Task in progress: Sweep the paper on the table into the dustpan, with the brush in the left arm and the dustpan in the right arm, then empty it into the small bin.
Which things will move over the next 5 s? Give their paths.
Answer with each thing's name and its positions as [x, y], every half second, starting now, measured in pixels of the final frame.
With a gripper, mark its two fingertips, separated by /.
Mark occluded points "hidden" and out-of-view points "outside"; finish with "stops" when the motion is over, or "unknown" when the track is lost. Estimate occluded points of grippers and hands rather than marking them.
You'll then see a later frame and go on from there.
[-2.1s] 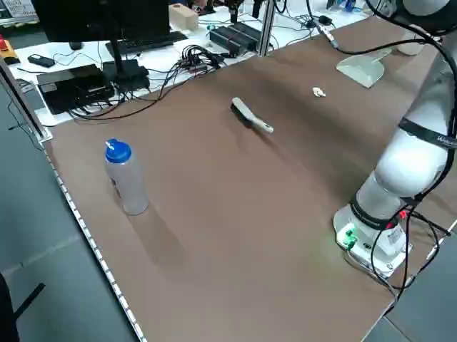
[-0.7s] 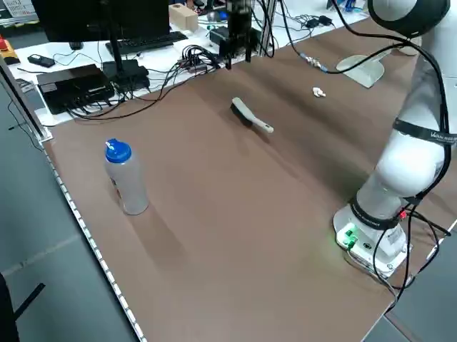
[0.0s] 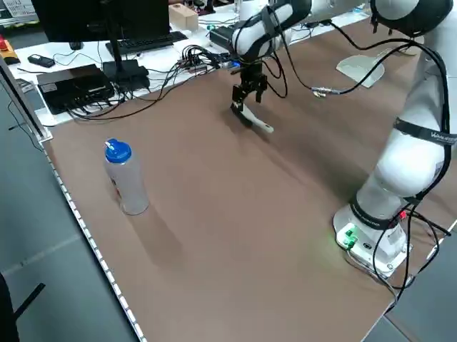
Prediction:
white brush with black bristles: [250, 115] [250, 115] [250, 115] [249, 112] [246, 106] [256, 98] [285, 88] [304, 87] [316, 92] [327, 96] [331, 95]
pale green dustpan: [363, 69] [363, 69] [363, 69] [363, 69] [363, 69] [363, 69] [363, 69] [362, 71] [360, 73] [357, 76] [348, 79]
left gripper: [240, 110]/[258, 102] [248, 120]/[264, 113] [257, 130]/[269, 124] [260, 130]/[270, 125] [261, 123]/[268, 119] [273, 114]/[278, 110] [302, 102]/[307, 98] [322, 100]/[326, 96] [335, 104]/[338, 100] [346, 108]/[349, 103] [351, 107]/[355, 103]
right gripper: [374, 33]/[390, 35] [375, 41]/[391, 44] [377, 50]/[393, 52] [377, 54]/[393, 56] [377, 54]/[391, 57] [378, 54]/[390, 57] [379, 54]/[387, 56] [378, 55]/[385, 57] [377, 57]/[382, 58] [374, 58]/[379, 60] [368, 62]/[372, 63]

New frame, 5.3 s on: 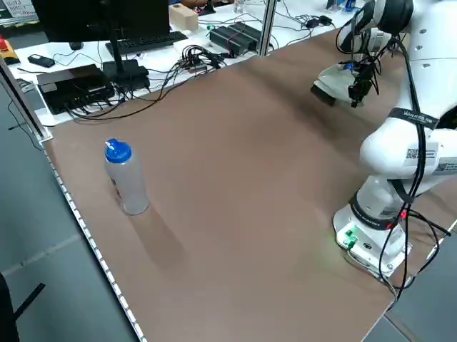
white brush with black bristles: [334, 94] [336, 92] [338, 91] [338, 89] [338, 87] [343, 84] [348, 81] [317, 75] [285, 69] [257, 75] [236, 90]
pale green dustpan: [343, 81] [342, 82] [341, 83] [341, 83] [341, 83] [342, 80] [343, 78] [342, 68] [342, 59] [342, 52] [343, 43]
crumpled white paper: hidden hidden hidden hidden hidden hidden hidden hidden [333, 54] [335, 49] [336, 43]
left gripper: [354, 107]/[358, 103] [356, 105]/[360, 101] [358, 103]/[362, 99] [358, 102]/[361, 98] [358, 101]/[361, 96] [362, 98]/[366, 94] [366, 96]/[370, 92] [337, 88]/[341, 84] [308, 80]/[312, 75] [278, 87]/[283, 82] [253, 104]/[258, 99]
right gripper: [363, 64]/[368, 66] [362, 64]/[367, 66] [362, 65]/[366, 66] [362, 65]/[366, 67] [362, 65]/[367, 67] [363, 64]/[368, 65] [364, 62]/[368, 63] [365, 57]/[369, 58] [366, 51]/[370, 53] [368, 46]/[372, 48] [371, 39]/[375, 41]

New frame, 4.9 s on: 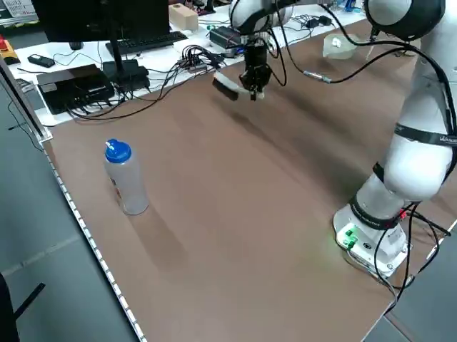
white brush with black bristles: [236, 86] [235, 105] [234, 114] stops
pale green dustpan: [343, 46] [346, 28] hidden hidden hidden hidden hidden hidden hidden hidden hidden
left gripper: [253, 100]/[258, 95] [252, 119]/[257, 114] [250, 128]/[256, 123] [248, 130]/[255, 126] [239, 123]/[253, 116] [231, 94]/[250, 86] [235, 61]/[254, 54] [250, 38]/[269, 31] [255, 24]/[275, 17] [253, 15]/[274, 8] [252, 11]/[274, 4]
right gripper: [370, 42]/[374, 43] [374, 27]/[378, 29] outside outside outside outside outside outside outside outside outside

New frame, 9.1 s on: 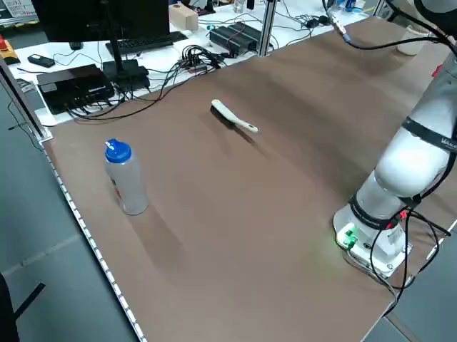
pale green dustpan: hidden hidden hidden hidden hidden hidden [366, 26] [368, 37] [370, 49] [372, 56] [372, 57]
right gripper: outside outside outside outside outside outside [391, 21]/[396, 22] [389, 27]/[393, 29] [386, 34]/[391, 36] [384, 39]/[390, 41] [384, 40]/[392, 42]

